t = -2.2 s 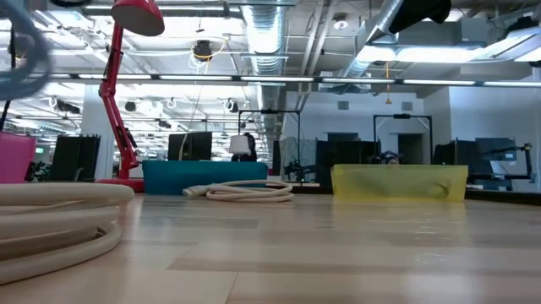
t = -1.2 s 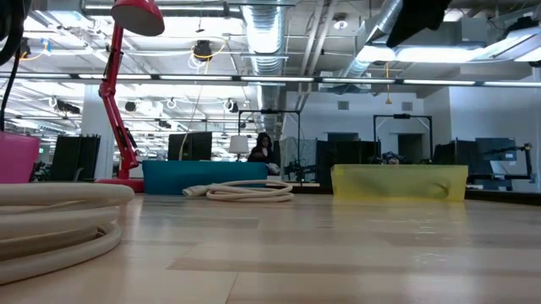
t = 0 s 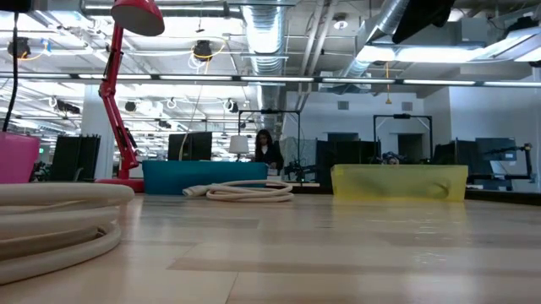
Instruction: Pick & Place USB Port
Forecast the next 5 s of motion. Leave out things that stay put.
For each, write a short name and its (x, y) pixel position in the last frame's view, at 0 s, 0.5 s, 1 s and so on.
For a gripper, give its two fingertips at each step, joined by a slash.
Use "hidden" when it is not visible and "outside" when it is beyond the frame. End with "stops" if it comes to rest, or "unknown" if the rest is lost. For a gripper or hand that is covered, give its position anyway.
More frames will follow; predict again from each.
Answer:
beige coiled cable: (238, 191) (238, 191) (238, 191) (238, 191) (238, 191) (238, 191) (238, 191) (238, 191) (237, 169) (234, 134) (231, 98)
robot's left gripper: outside (175, 49)/(175, 49) (224, 103)/(224, 103) (254, 110)/(255, 108) (258, 135)/(262, 131) (250, 184)/(258, 184) (252, 188)/(262, 185) (253, 188)/(263, 185) (250, 200)/(259, 198) (258, 192)/(260, 191) (262, 91)/(263, 90)

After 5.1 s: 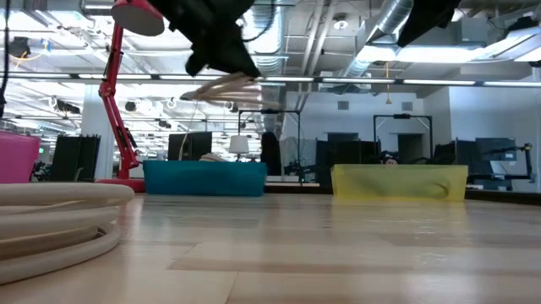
beige coiled cable: (230, 91) (209, 108) (206, 144) (211, 159) stops
robot's left gripper: (255, 79)/(256, 77) (226, 94)/(228, 94) (231, 144)/(232, 143) (226, 161)/(235, 157) (226, 124)/(235, 118) (225, 32)/(226, 29) outside outside (10, 43)/(9, 42) (5, 120)/outside (14, 229)/outside

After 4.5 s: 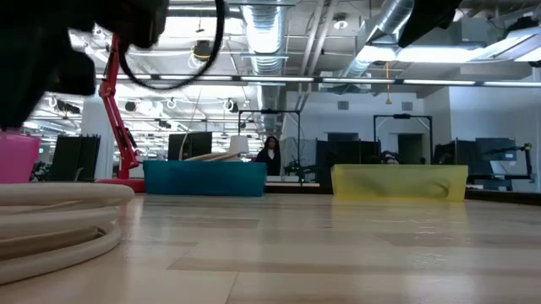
beige coiled cable: (51, 230) (51, 230) (67, 214) (103, 149) (202, 41) (231, 62) (218, 100) (222, 138) (223, 150) (227, 152) (227, 152)
robot's left gripper: (5, 120)/outside (14, 229)/outside (37, 226)/(24, 230) (80, 185)/(80, 183) (212, 57)/(214, 55) (201, 78)/(203, 77) (193, 103)/(195, 103) (202, 141)/(204, 141) (200, 147)/(204, 148) (202, 141)/(211, 140) (208, 99)/(214, 96)

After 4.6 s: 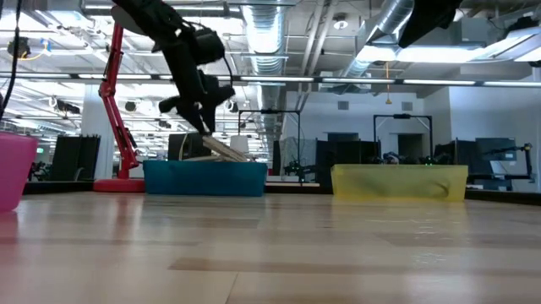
robot's left gripper: (203, 134)/(212, 133) (212, 87)/(217, 83) (219, 22)/(219, 22) (214, 3)/(214, 2) outside outside outside outside outside outside outside
robot's right gripper: (401, 47)/(401, 47) (401, 47)/(401, 47) (403, 44)/(403, 44) (395, 37)/(395, 37) outside outside outside outside outside outside outside

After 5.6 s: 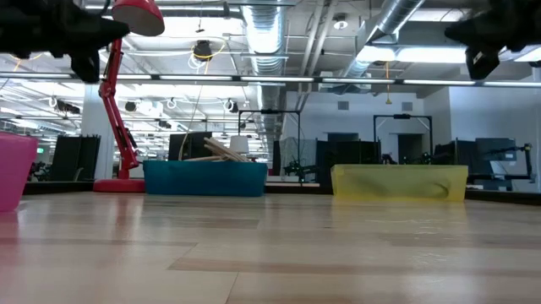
robot's left gripper: (129, 28)/(129, 28) (131, 44)/(131, 43) stops
robot's right gripper: (447, 31)/(447, 31) (445, 44)/(445, 44) (439, 60)/(439, 60) (431, 92)/(431, 92) (463, 73)/(463, 73) (460, 78)/(460, 78) (452, 80)/(452, 80) (459, 86)/(459, 86) stops

